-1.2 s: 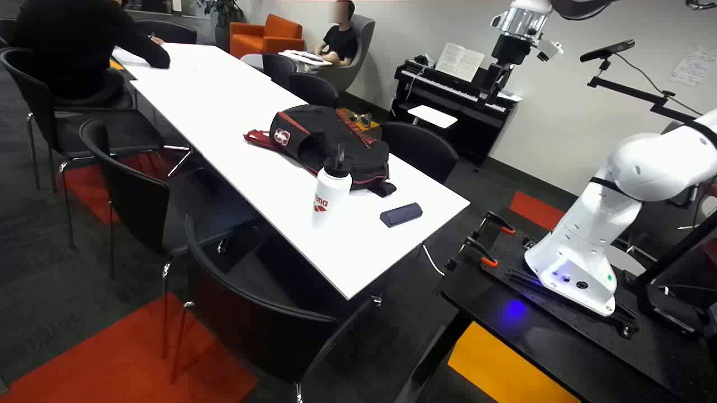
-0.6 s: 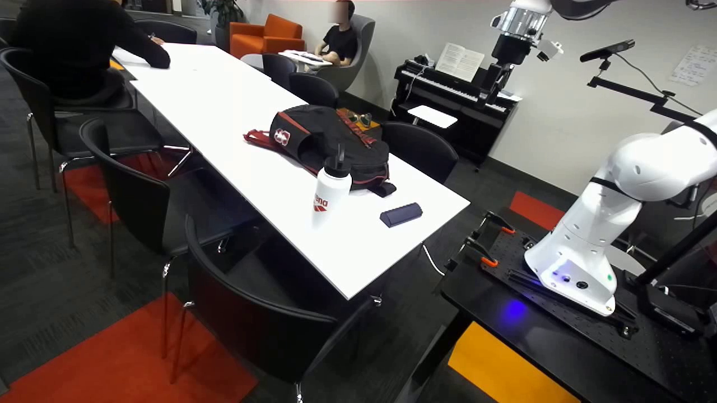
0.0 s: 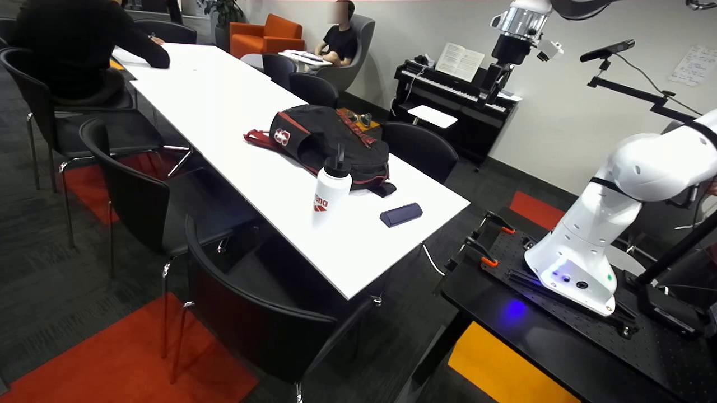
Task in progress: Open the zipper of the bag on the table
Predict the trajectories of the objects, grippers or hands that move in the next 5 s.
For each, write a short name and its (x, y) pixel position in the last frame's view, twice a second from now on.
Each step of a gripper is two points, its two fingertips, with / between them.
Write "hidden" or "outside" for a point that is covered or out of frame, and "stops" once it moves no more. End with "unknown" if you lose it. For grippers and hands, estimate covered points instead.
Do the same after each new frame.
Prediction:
gripper: (487, 103)/(479, 107) (463, 110)/(451, 114) (445, 146)/(430, 152) (445, 152)/(430, 159) (432, 160)/(415, 168) (420, 160)/(401, 168) (411, 177)/(392, 185) (406, 176)/(387, 183) (399, 177)/(379, 184) (394, 178)/(374, 184) (387, 181)/(377, 183)

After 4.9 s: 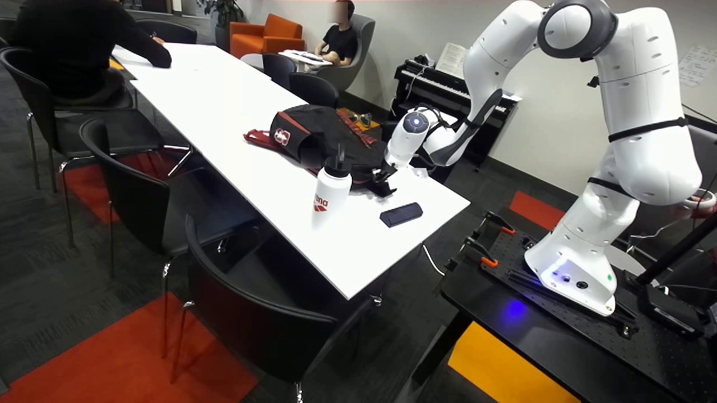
gripper: (388, 180)/(376, 183) (382, 182)/(381, 183) (394, 178)/(393, 178) (392, 172)/(391, 173) (378, 180)/(377, 180) (362, 180)/(361, 180) (350, 179)/(349, 179) (340, 183)/(340, 183) (337, 185)/(337, 185) (332, 181)/(331, 181) (325, 174)/(325, 175)

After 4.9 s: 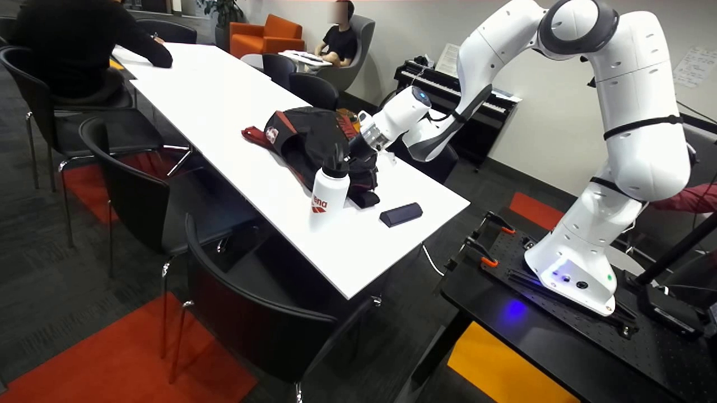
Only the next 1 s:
gripper: (327, 177)/(327, 177) (321, 169)/(320, 170) (326, 149)/(317, 152)

